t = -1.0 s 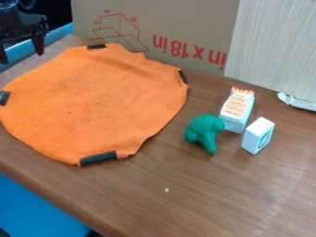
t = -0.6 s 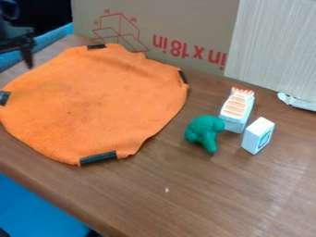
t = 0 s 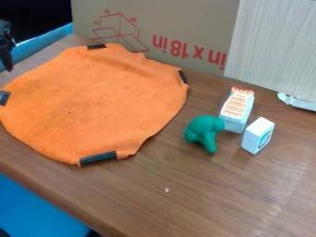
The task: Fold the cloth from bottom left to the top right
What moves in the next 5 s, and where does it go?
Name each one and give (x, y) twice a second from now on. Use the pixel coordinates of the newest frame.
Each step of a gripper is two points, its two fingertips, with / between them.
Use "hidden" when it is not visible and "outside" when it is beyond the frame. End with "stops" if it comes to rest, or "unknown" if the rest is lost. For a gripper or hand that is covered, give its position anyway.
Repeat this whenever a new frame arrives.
orange cloth with black tape: (93, 102) (93, 102) (93, 102) (93, 102) (93, 102) (93, 102) (94, 102) (101, 100) (114, 98) (125, 96) (128, 98)
black robot gripper: (0, 81)/(10, 71) (0, 95)/(14, 85) (0, 101)/(16, 91) (3, 104)/(12, 99) (8, 99)/(12, 98) (16, 84)/(20, 82) (24, 68)/(28, 67) (53, 59)/(58, 57) (96, 53)/(102, 52) (135, 53)/(142, 52) (150, 71)/(162, 69)

